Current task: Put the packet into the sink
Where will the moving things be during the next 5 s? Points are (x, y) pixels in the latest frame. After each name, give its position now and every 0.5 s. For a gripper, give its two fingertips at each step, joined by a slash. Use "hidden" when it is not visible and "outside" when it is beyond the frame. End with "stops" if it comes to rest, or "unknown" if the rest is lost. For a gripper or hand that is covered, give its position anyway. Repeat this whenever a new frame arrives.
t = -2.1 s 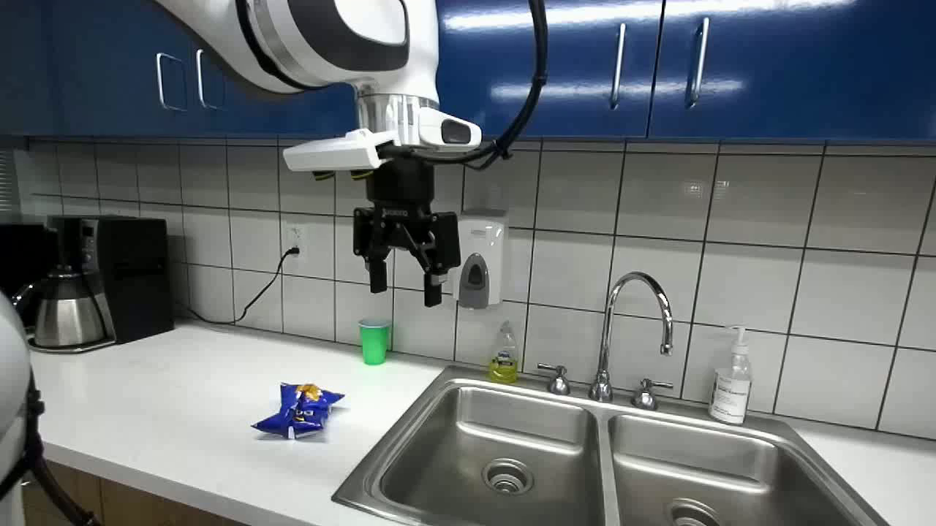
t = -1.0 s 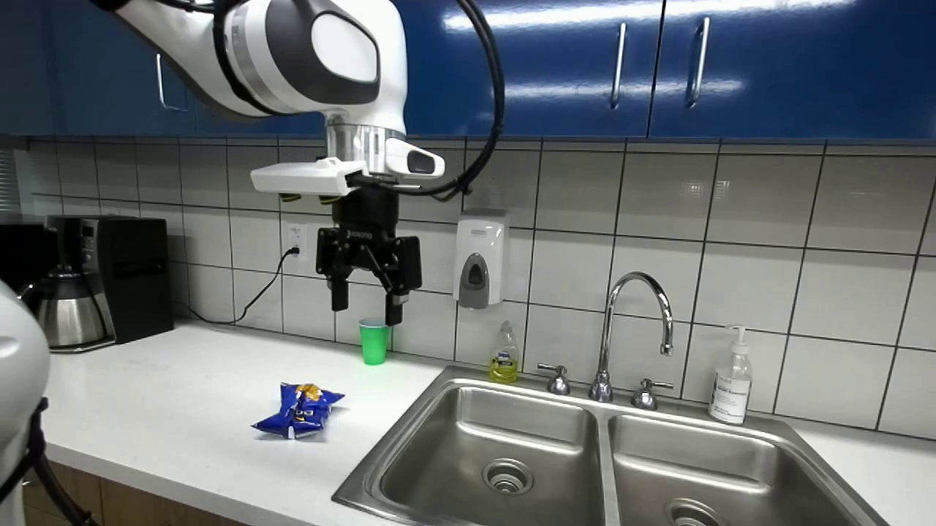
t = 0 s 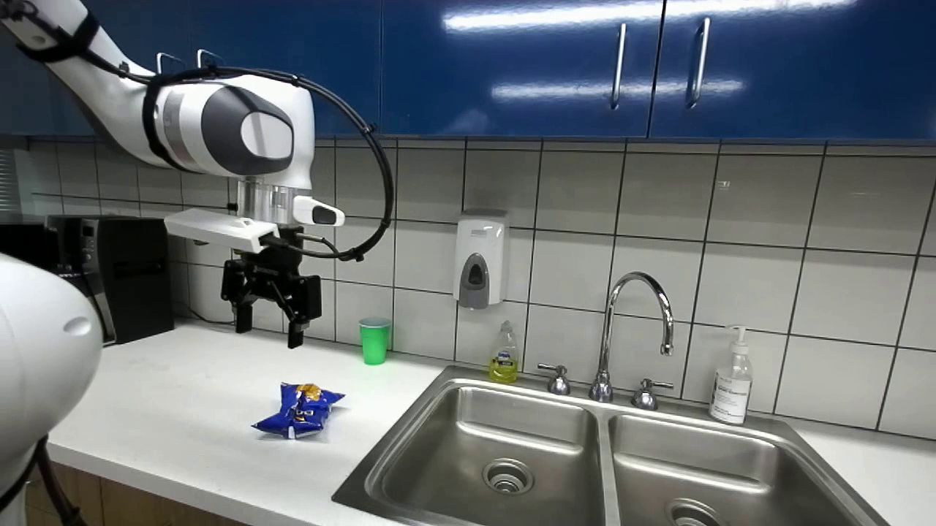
blue snack packet: (298, 412) (298, 412) (298, 412) (298, 412) (298, 412) (300, 412) (304, 413) (309, 414) (314, 415) (321, 415) (325, 409)
gripper: (296, 345)/(245, 333) (295, 378)/(247, 368) (286, 402)/(237, 393) (284, 405)/(236, 397) (289, 404)/(244, 396) (296, 407)/(253, 400) (313, 405)/(272, 399) (336, 410)/(295, 409) (330, 415)/(293, 415) (321, 416)/(307, 415) (320, 407)/(317, 407)

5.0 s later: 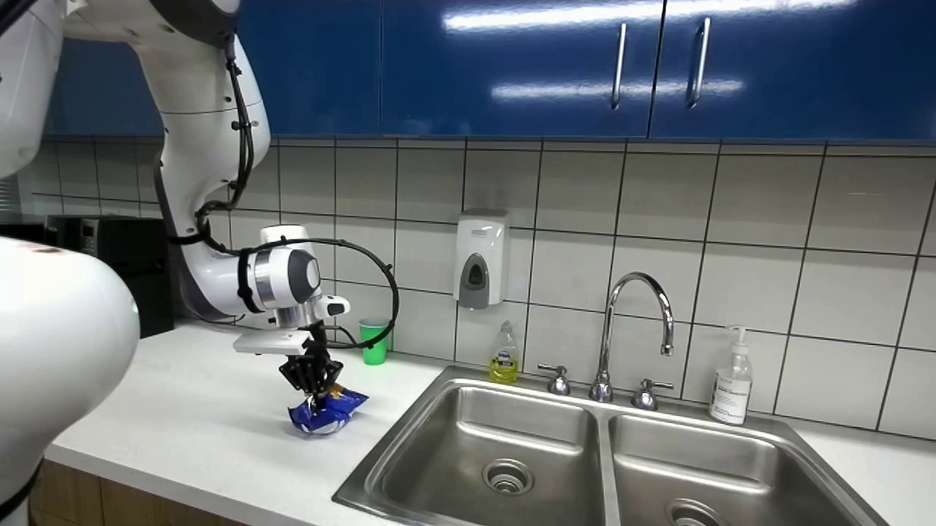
blue snack packet: (325, 409) (347, 398) (369, 387) (394, 377) (462, 376) (500, 405) (511, 441) (515, 479) (519, 517) stops
gripper: (320, 407)/(317, 407) (323, 401)/(320, 401) (339, 379)/(336, 379) (386, 374)/(384, 374) (454, 372)/(452, 371) (495, 398)/(494, 397) (505, 448)/(503, 447) (510, 497)/(508, 495) (513, 520)/(511, 518) (521, 524)/(507, 510) (535, 500)/(507, 475)

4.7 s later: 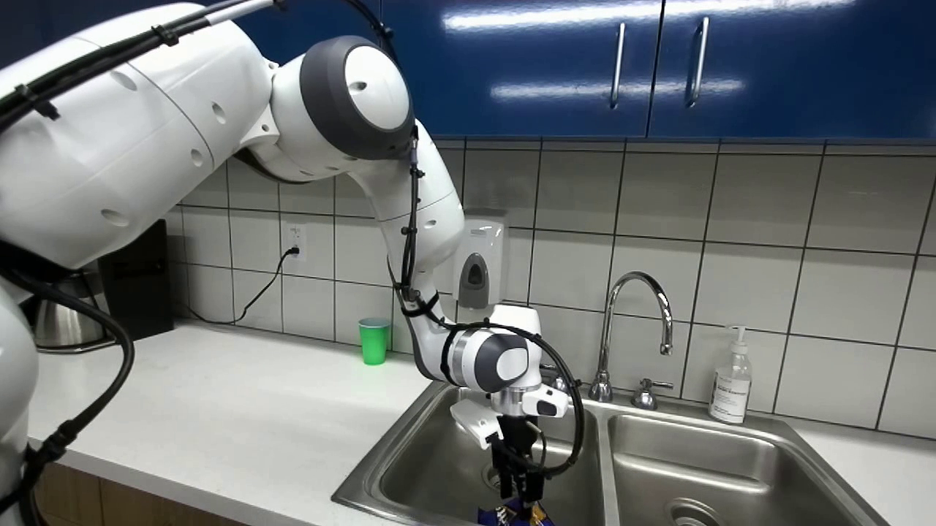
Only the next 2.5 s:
gripper: (526, 520)/(506, 501) (536, 489)/(508, 465) (524, 462)/(489, 441) (492, 462)/(450, 442) (445, 464)/(394, 446) (415, 449)/(360, 433)

